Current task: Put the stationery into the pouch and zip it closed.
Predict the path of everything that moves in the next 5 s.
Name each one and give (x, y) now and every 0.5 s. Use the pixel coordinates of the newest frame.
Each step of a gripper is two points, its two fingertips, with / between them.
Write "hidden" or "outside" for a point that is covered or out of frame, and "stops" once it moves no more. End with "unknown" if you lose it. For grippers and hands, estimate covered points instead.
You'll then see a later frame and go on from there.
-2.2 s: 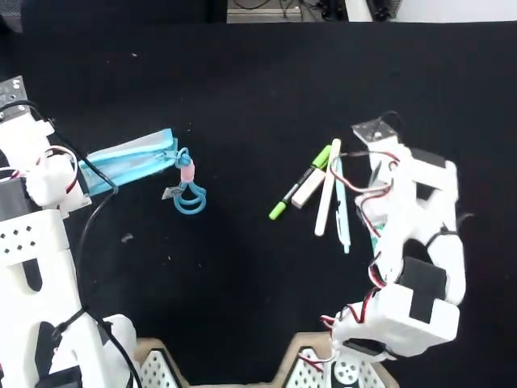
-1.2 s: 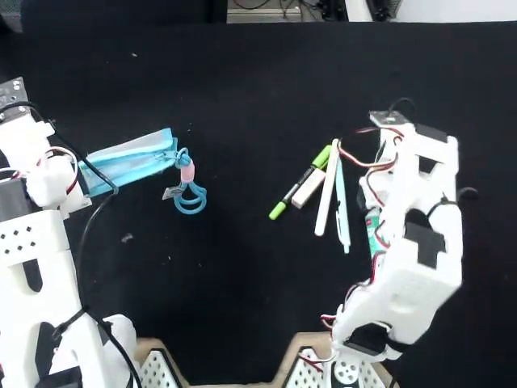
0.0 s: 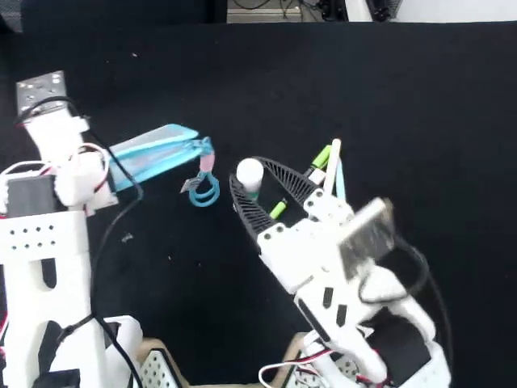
blue mesh zipper pouch: (148, 157) (173, 163) (180, 173) stops
green and white glue stick: (251, 179) (231, 178) (185, 181) (179, 174) (174, 167) (175, 178) (168, 177) stops
left gripper: (102, 174)/(100, 164) (122, 173)/(121, 164) (128, 179)/(126, 169) stops
right gripper: (232, 175)/(256, 158) (219, 177)/(242, 156) (170, 187)/(190, 163) (164, 176)/(183, 154) (158, 166)/(175, 145) (209, 160)/(247, 134) (294, 140)/(346, 126) (327, 151)/(366, 148) (329, 149)/(359, 150) (328, 152)/(355, 154) (326, 151)/(345, 152)

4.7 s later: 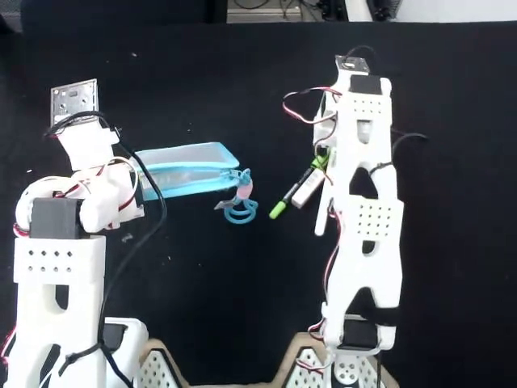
pale pink pen: (328, 188) (327, 186) (328, 193) (314, 205) (258, 191) (233, 185) (213, 179) (196, 173) hidden hidden hidden
right gripper: (328, 154)/(353, 155) (325, 150)/(340, 150) (322, 145)/(335, 144) (303, 141)/(319, 137) (248, 167)/(267, 153) (228, 173)/(247, 157) (212, 177)/(231, 161) (194, 174)/(209, 159) (186, 168)/(204, 149) (259, 165)/(288, 151) (307, 169)/(340, 161)

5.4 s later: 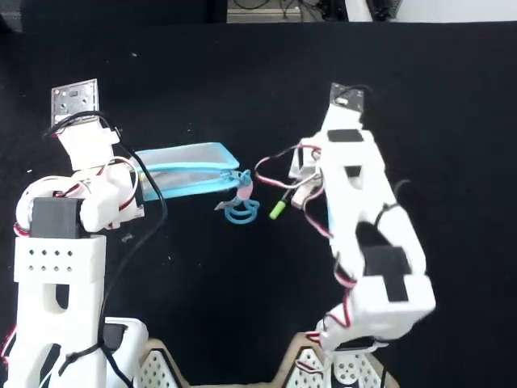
pink eraser: (306, 188) (310, 187) (314, 186) hidden hidden hidden hidden hidden hidden (234, 192) (189, 181)
right gripper: (305, 177)/(334, 172) (307, 175)/(330, 173) (309, 174)/(326, 175) (372, 168)/(387, 174) (374, 174)/(389, 179) (376, 179)/(391, 185) (389, 178)/(405, 185) (372, 183)/(391, 186) (301, 189)/(322, 181) (216, 191)/(238, 172) (173, 182)/(190, 163)

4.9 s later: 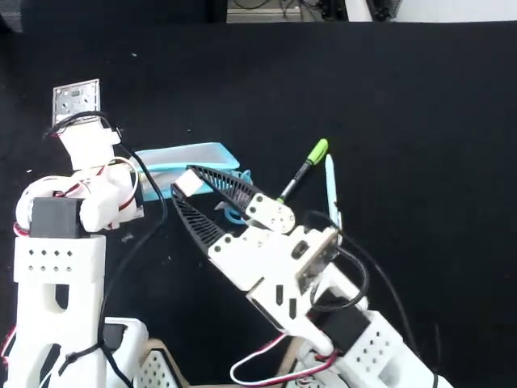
pink eraser: (189, 183) (189, 172) (188, 161) (190, 172) (271, 159) hidden (383, 229) (377, 242) (376, 242) (352, 220) (328, 198)
right gripper: (173, 185)/(190, 166) (172, 171)/(189, 153) (171, 156)/(188, 140) (171, 167)/(188, 150) (254, 147)/(276, 137) (332, 179)/(354, 175) (371, 216)/(389, 217) (367, 225)/(386, 229) (366, 225)/(386, 229) (340, 205)/(362, 204) (314, 186)/(338, 179)

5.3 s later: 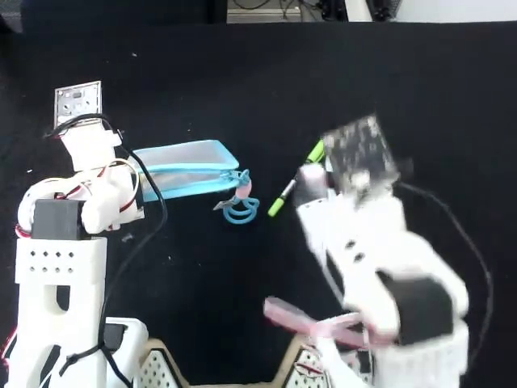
pink eraser: (313, 184) (199, 184) (194, 181) (188, 179) (184, 176) (186, 175) (193, 183) (186, 187) (190, 185) hidden hidden
right gripper: (298, 175)/(323, 164) (184, 184)/(204, 167) (180, 183)/(199, 165) (175, 181)/(193, 164) (171, 179)/(189, 163) (171, 179)/(191, 162) (175, 186)/(194, 169) (171, 188)/(185, 171) (177, 194)/(199, 170) (222, 185)/(248, 166) (276, 171)/(305, 162)

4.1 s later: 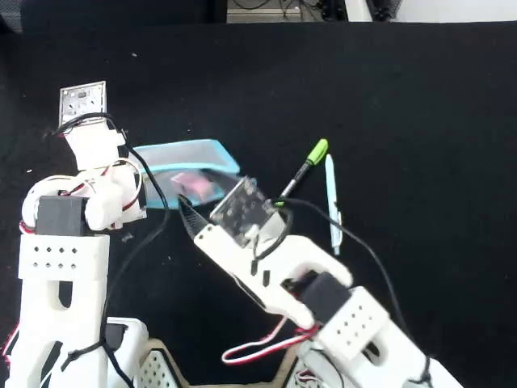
light blue pen: (334, 205) (334, 205) (334, 205) (334, 205) (333, 205) (336, 204) (340, 201) (318, 197) (270, 193) (230, 199) (209, 188)
right gripper: (179, 196)/(203, 170) (233, 182)/(260, 165) (287, 168)/(316, 161) (318, 160)/(348, 160) (323, 162)/(346, 163) (329, 163)/(344, 164) (329, 160)/(340, 160) (302, 167)/(316, 161) (259, 187)/(274, 173) (233, 200)/(247, 183) (209, 190)/(222, 176)

